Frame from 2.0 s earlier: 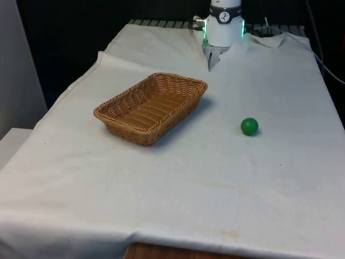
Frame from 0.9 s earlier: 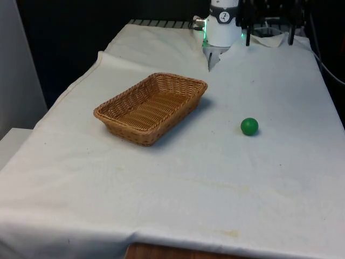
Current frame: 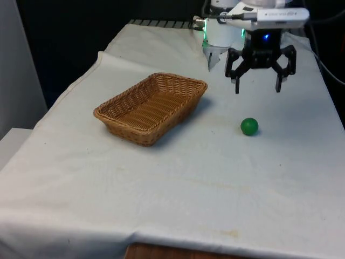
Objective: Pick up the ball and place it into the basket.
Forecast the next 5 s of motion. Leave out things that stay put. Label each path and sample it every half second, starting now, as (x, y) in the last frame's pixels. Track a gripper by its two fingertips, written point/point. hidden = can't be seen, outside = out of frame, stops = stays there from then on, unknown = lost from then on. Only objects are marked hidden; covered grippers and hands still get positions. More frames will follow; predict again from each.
green ball: (250, 127) (250, 127) (250, 127) (250, 127) (253, 122) (263, 106) (260, 87) (247, 71) (234, 65) (220, 61) (205, 69)
black two-finger gripper: (237, 93)/(278, 92) (234, 112)/(273, 111) (234, 129)/(271, 126) (236, 133)/(271, 130) (245, 134)/(260, 133) (256, 120)/(271, 119) (253, 103)/(269, 101) (239, 87)/(256, 86) (225, 81)/(242, 80) (211, 76)/(228, 77) (196, 84)/(212, 85)

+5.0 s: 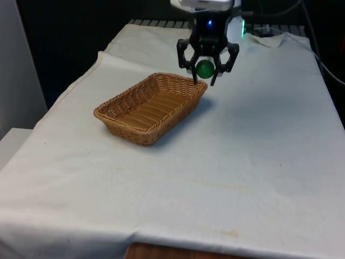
green ball: (205, 69) (188, 82) (173, 83) (160, 86) (152, 98) (149, 103) (142, 109) (135, 107) stops
black two-finger gripper: (196, 84)/(212, 85) (179, 94)/(195, 97) (164, 94)/(178, 98) (152, 97)/(166, 101) (144, 108)/(158, 112) (141, 110)/(158, 115) (134, 104)/(165, 113) (133, 91)/(164, 100) (141, 75)/(174, 84) (160, 72)/(194, 80) (183, 74)/(218, 82)

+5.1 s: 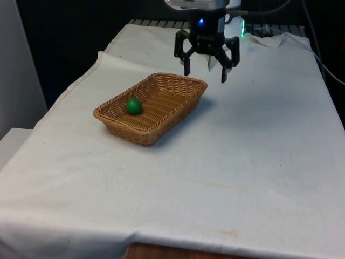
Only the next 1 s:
black two-finger gripper: (187, 75)/(223, 82) (207, 76)/(245, 83) (220, 60)/(262, 66)

